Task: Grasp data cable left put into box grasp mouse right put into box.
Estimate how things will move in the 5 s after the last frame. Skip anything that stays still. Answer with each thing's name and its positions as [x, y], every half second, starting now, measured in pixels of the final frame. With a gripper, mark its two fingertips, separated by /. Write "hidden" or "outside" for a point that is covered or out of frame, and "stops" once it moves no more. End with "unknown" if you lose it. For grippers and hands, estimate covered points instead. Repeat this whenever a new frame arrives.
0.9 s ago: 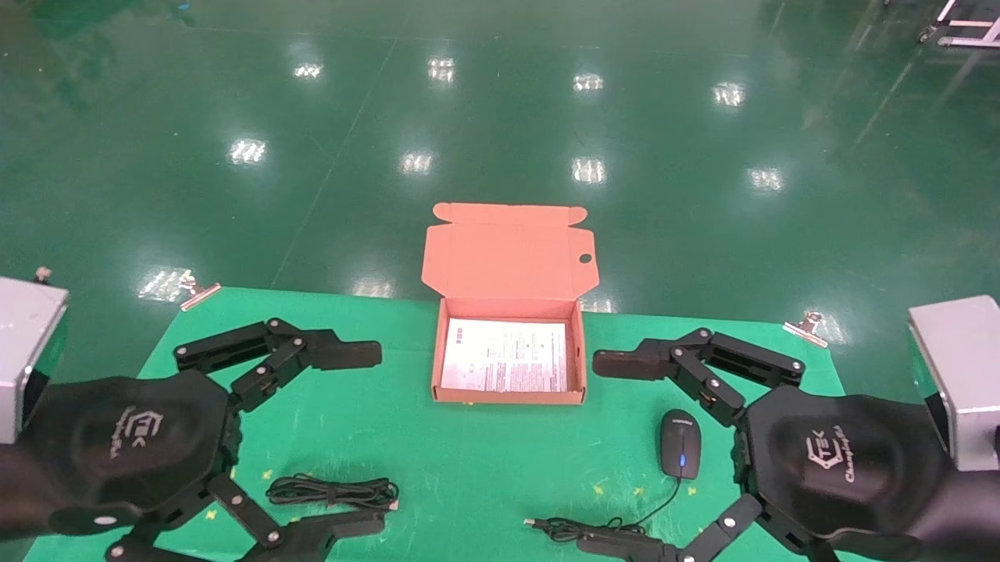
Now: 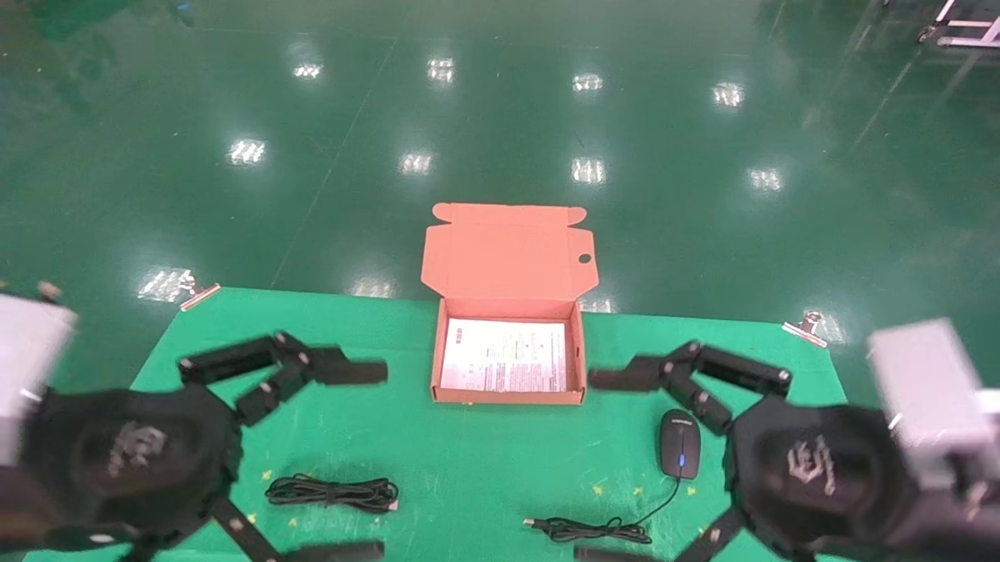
black coiled data cable: [333, 493] [333, 493] [333, 493] [333, 493] [333, 493] [333, 493] [333, 493] [333, 493] [333, 477] [347, 397] [361, 281]
black wired mouse: [680, 443] [680, 443] [680, 443] [680, 443] [680, 443] [680, 443] [680, 443] [680, 443] [682, 435] [661, 396] [608, 332]
robot's left gripper: [377, 537]/[382, 403] outside/[389, 469] outside/[360, 484] [336, 546]/[347, 476] [330, 528]/[333, 465] [322, 524]/[324, 463] [324, 520]/[326, 466] [328, 511]/[329, 477] [330, 499]/[330, 487] [343, 398]/[343, 393] [372, 270]/[372, 266]
robot's right gripper: [599, 550]/[600, 419] outside/[608, 504] outside/[651, 521] outside/[652, 516] outside/[628, 504] outside/[611, 501] [627, 560]/[611, 504] [621, 551]/[612, 515] [619, 533]/[616, 522] [646, 408]/[645, 403] [569, 231]/[569, 226]

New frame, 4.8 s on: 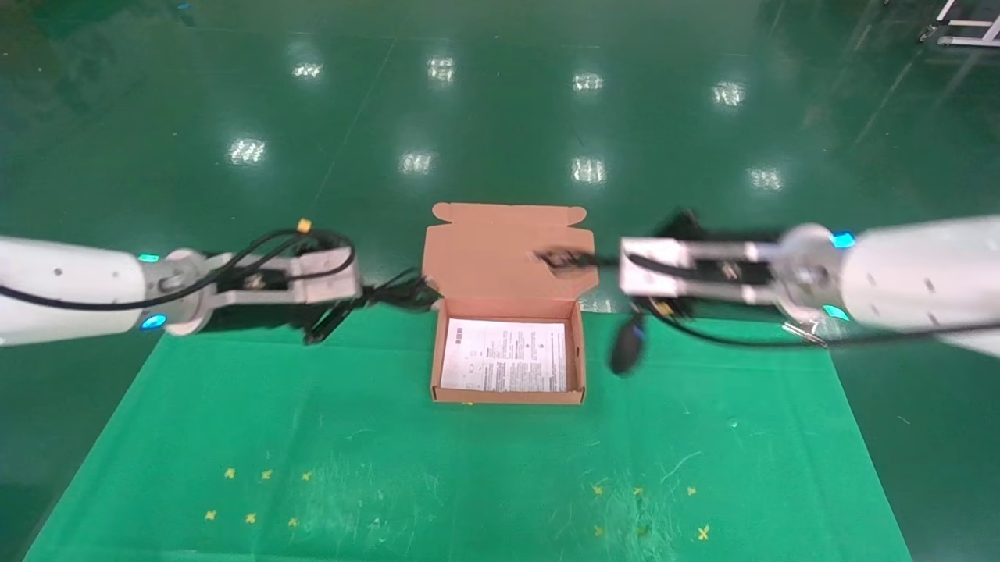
black coiled data cable: [367, 293] [351, 263] [334, 233] [316, 230] [297, 228] [296, 229] [342, 249] [419, 285] [496, 322] [509, 342] [507, 357]
black wired mouse: [627, 345] [580, 312] [534, 279] [512, 305] [490, 331] [477, 347] stops
robot's left gripper: [362, 312]/[362, 307] [374, 239]/[373, 234] [328, 244]/[327, 240] [280, 241]/[279, 237] [277, 241]/[276, 236] [281, 242]/[280, 237] [344, 264]/[344, 260] [443, 305]/[442, 301] [499, 330]/[499, 326] [499, 329]/[499, 322] [489, 277]/[485, 253]
robot's right gripper: [611, 288]/[611, 284] [531, 194]/[531, 189] [504, 212]/[504, 207] [481, 255]/[481, 250] [482, 302]/[483, 298] [510, 333]/[511, 329] [523, 317]/[526, 307] [572, 273]/[583, 242] [615, 290]/[633, 232] [621, 297]/[639, 231] [622, 262]/[638, 193]

